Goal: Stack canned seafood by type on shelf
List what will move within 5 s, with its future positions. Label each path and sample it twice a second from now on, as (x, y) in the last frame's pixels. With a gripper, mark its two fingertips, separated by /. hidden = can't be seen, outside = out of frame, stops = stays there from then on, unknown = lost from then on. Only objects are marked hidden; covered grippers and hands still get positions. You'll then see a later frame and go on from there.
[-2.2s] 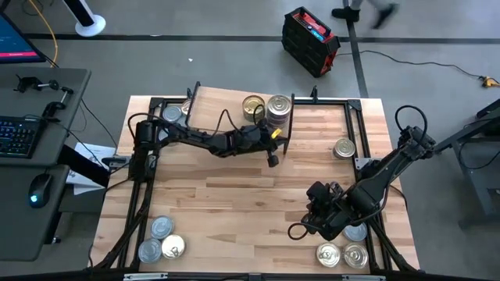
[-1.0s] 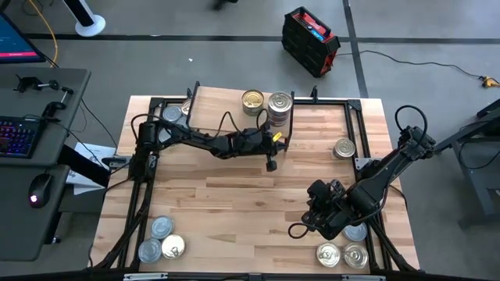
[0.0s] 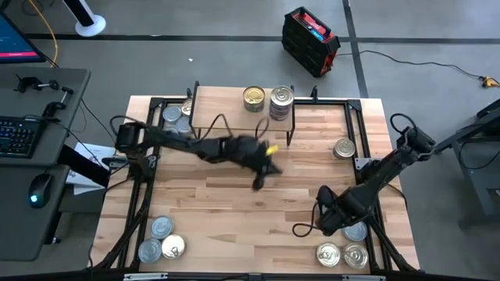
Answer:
robot's left gripper: (280, 177)/(280, 177) (248, 206)/(248, 206) (243, 208)/(243, 208) (244, 203)/(244, 203) (251, 204)/(251, 204) (254, 197)/(254, 197) (253, 202)/(253, 202) (251, 204)/(251, 204) (249, 205)/(249, 205) (250, 200)/(250, 200) (252, 195)/(252, 195)
robot's right gripper: (334, 213)/(334, 213) (332, 207)/(332, 206) (308, 205)/(308, 205) (266, 207)/(266, 207) (281, 206)/(281, 206) (275, 211)/(275, 211) (272, 205)/(272, 205) (269, 209)/(269, 209) (260, 211)/(260, 211) (273, 210)/(273, 210) (259, 210)/(259, 210)

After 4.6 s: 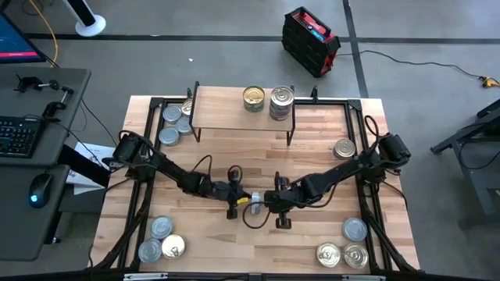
blue-grey can: (255, 203) (253, 205) (250, 204) (251, 203) (253, 201) (252, 196) (251, 192) (249, 177) (244, 152) (241, 133) (231, 125)
robot's left gripper: (251, 197)/(251, 197) (252, 193)/(252, 193) (259, 191)/(259, 191) (243, 179)/(243, 179) (222, 205)/(222, 205) (214, 207)/(214, 207) (219, 195)/(219, 195) (220, 173)/(220, 173) (191, 149)/(191, 149) (189, 136)/(189, 136) (201, 129)/(202, 130)
robot's right gripper: (271, 206)/(271, 206) (257, 212)/(257, 212) (251, 208)/(251, 208) (248, 208)/(248, 208) (255, 206)/(254, 197) (257, 208)/(254, 193) (256, 206)/(254, 200) (249, 179)/(248, 172) (246, 156)/(245, 150) (245, 137)/(245, 132) (231, 125)/(231, 119)

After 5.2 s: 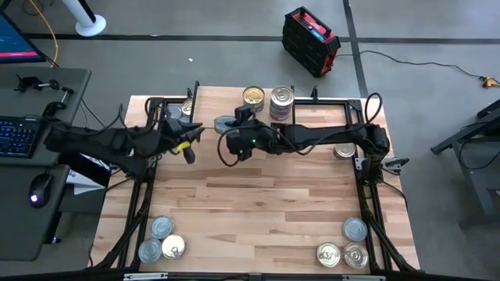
blue-grey can: (225, 126) (224, 127) (223, 128) hidden hidden hidden hidden (210, 107) stops
robot's left gripper: (203, 124)/(205, 127) (207, 114)/(211, 128) (218, 120)/(220, 134) (213, 115)/(215, 122) (204, 99)/(206, 105) (208, 103)/(209, 109) (203, 104)/(206, 118) (193, 111)/(201, 123) (179, 146)/(180, 146) (172, 139)/(172, 139) (168, 137)/(168, 137)
robot's right gripper: (227, 130)/(226, 124) (223, 126)/(223, 120) (223, 133)/(222, 127) (229, 129)/(229, 115) (259, 118)/(262, 102) (276, 120)/(283, 105) (275, 122)/(282, 106) (271, 124)/(277, 108) (264, 115)/(269, 99) stops

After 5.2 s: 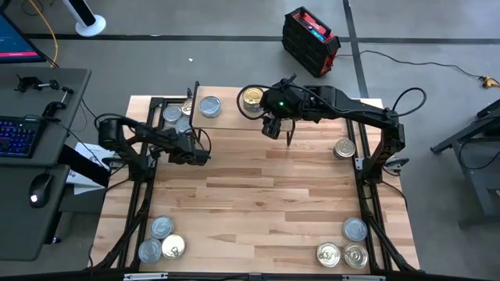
blue-grey can: (169, 137) (175, 143) (192, 172) (229, 183) (241, 180) (240, 180) (241, 180) (241, 180) (240, 180) (239, 179) (237, 176)
robot's left gripper: (167, 138)/(167, 138) (174, 150)/(174, 150) (185, 176)/(185, 176) (225, 183)/(225, 183) (241, 176)/(241, 176) (229, 172)/(229, 172) (233, 178)/(233, 178) stops
robot's right gripper: (261, 116)/(267, 101) (263, 118)/(268, 103) (270, 132)/(272, 116) (285, 163)/(283, 148) (289, 187)/(292, 174) (264, 184)/(264, 180) (257, 180)/(257, 180) (254, 178)/(254, 178) (253, 178)/(253, 178) (246, 176)/(246, 176) (244, 173)/(244, 173)

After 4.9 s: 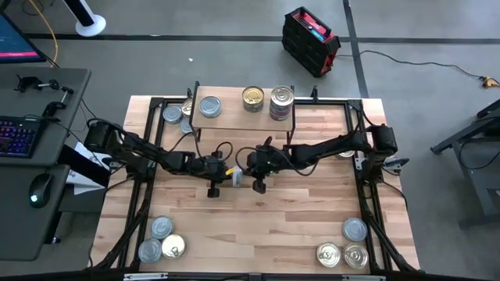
blue-grey can: (237, 176) (237, 172) (238, 171) (238, 171) (240, 171) (240, 170) (241, 170) (241, 170) (237, 164) (221, 141) (202, 114)
robot's left gripper: (231, 179)/(231, 179) (233, 165)/(233, 165) (239, 165)/(239, 165) (233, 151)/(233, 151) (218, 159)/(218, 163) (228, 160)/(230, 173) (238, 163)/(244, 173) (235, 162)/(242, 172) (234, 167)/(236, 172) (212, 134)/(213, 141) (199, 110)/(200, 116)
robot's right gripper: (243, 174)/(243, 174) (248, 176)/(248, 176) (240, 177)/(240, 177) (241, 180)/(241, 180) (270, 159)/(270, 159) (291, 169)/(291, 169) (299, 172)/(299, 172) (296, 178)/(296, 178) (292, 177)/(292, 177) (289, 175)/(289, 175) (285, 170)/(285, 170)

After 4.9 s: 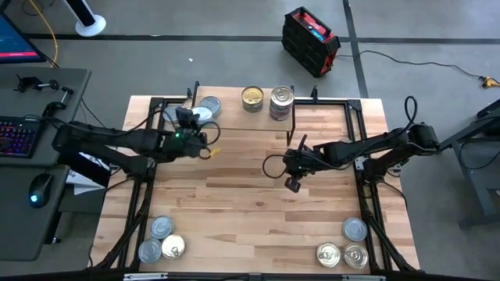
blue-grey can: (202, 116) (206, 105) stops
robot's left gripper: (199, 114)/(199, 119) (203, 103)/(203, 108) (207, 104)/(207, 113) (205, 104)/(206, 114) (207, 106)/(208, 115) (205, 104)/(207, 114) (205, 104)/(207, 114) (205, 101)/(207, 111) (207, 103)/(209, 117) (205, 96)/(209, 113) (213, 118)/(223, 132)

